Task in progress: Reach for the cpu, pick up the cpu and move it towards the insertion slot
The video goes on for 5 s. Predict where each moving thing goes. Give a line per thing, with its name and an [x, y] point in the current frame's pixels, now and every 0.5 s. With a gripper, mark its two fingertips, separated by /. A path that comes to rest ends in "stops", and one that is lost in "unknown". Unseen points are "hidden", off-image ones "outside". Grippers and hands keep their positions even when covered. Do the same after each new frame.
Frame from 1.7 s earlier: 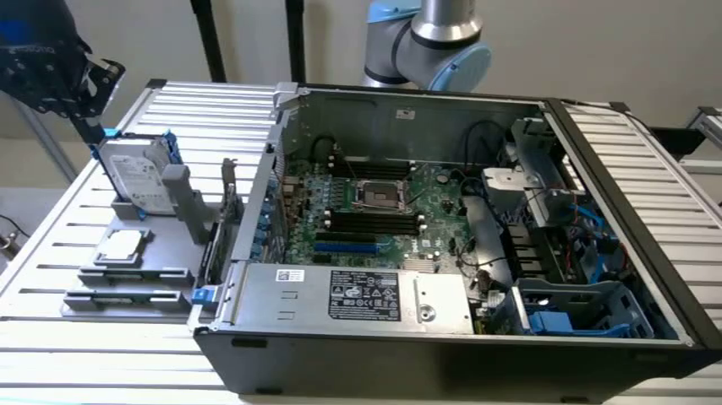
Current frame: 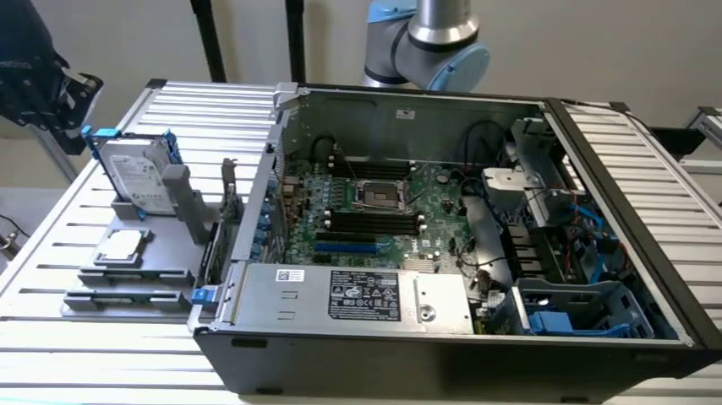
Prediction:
gripper: [77, 151]/[76, 151] [76, 152]/[75, 152] [80, 152]/[71, 152] [90, 155]/[64, 155] [100, 159]/[57, 158] [105, 164]/[57, 163] [108, 169]/[61, 169] [111, 176]/[64, 175] [112, 183]/[66, 182] [113, 191]/[68, 191] [115, 198]/[70, 198]

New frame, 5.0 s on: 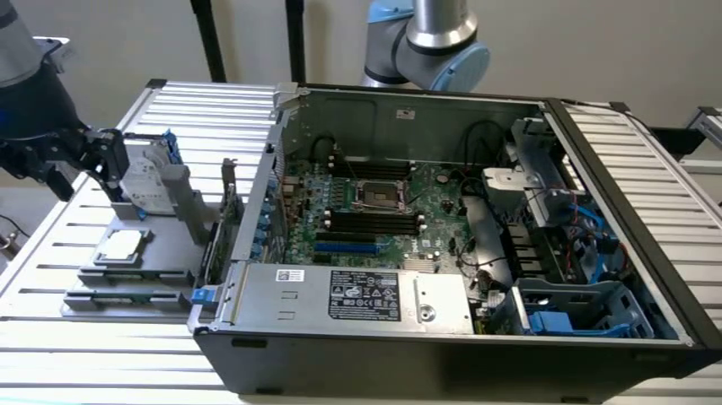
gripper: [115, 198]/[70, 198] [117, 204]/[73, 204] [120, 209]/[76, 209] [123, 214]/[79, 214] [125, 218]/[82, 218] [127, 222]/[84, 222] [129, 227]/[87, 227] [132, 231]/[90, 231] [134, 235]/[93, 235] [136, 239]/[96, 239] [137, 241]/[97, 242]

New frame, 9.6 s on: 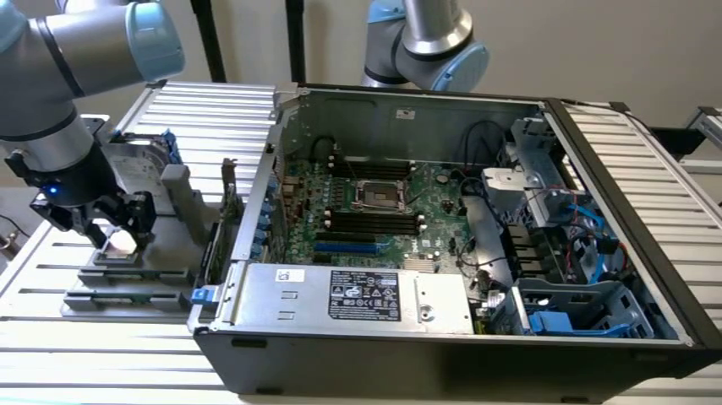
silver square CPU: [122, 244] [122, 244] [122, 244] [120, 242] [118, 238] [115, 235] [112, 231] [107, 222] [102, 210] [104, 199] [107, 187]
gripper: [142, 245]/[103, 245] [142, 245]/[103, 245] [140, 246]/[107, 246] [140, 246]/[107, 246] [139, 246]/[108, 246] [138, 244]/[106, 244] [133, 235]/[100, 235] [128, 225]/[94, 225] [124, 214]/[89, 214] [124, 203]/[87, 203] [129, 191]/[91, 190]

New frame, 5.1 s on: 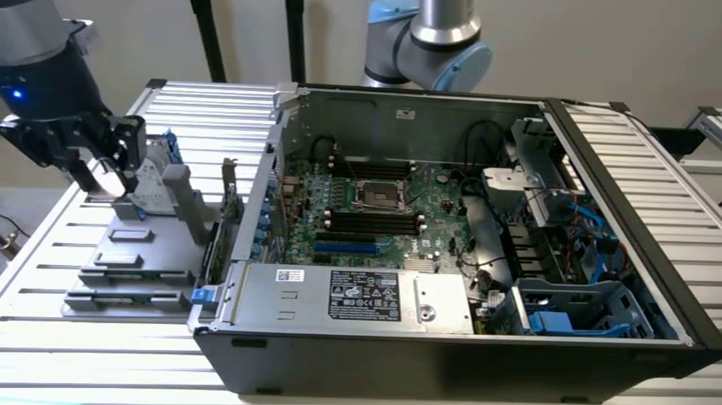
silver square CPU: [107, 185] [119, 172] [132, 160] [146, 147] [165, 143] [184, 139] [203, 135] [222, 132] [243, 132] [265, 132] [286, 132]
gripper: [131, 188]/[93, 188] [143, 176]/[104, 175] [156, 163]/[116, 162] [171, 151]/[129, 150] [188, 142]/[146, 141] [206, 137]/[164, 136] [226, 135]/[184, 133] [247, 134]/[205, 132] [267, 134]/[226, 132] [288, 134]/[247, 133] [308, 134]/[268, 133]

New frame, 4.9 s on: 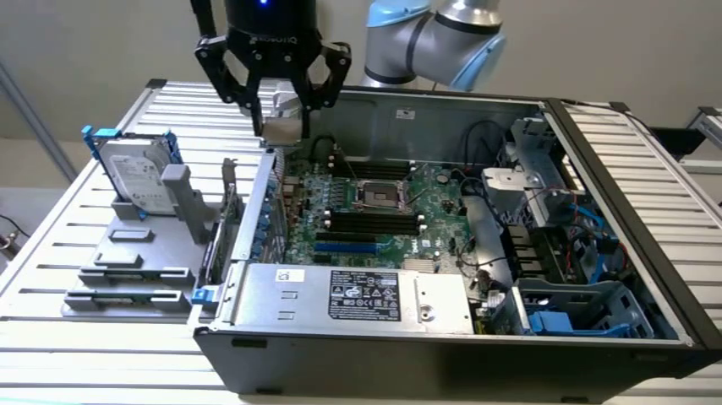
silver square CPU: [282, 132] [303, 132] [324, 132] [341, 129] [356, 125] [365, 121] [373, 116] [382, 111] [388, 114] stops
gripper: [304, 134]/[264, 133] [325, 135]/[284, 133] [345, 134]/[305, 133] [363, 132]/[323, 131] [375, 128]/[336, 127] [383, 122]/[345, 121] [391, 117]/[354, 115] [400, 116]/[364, 114] [408, 118]/[372, 117] stops

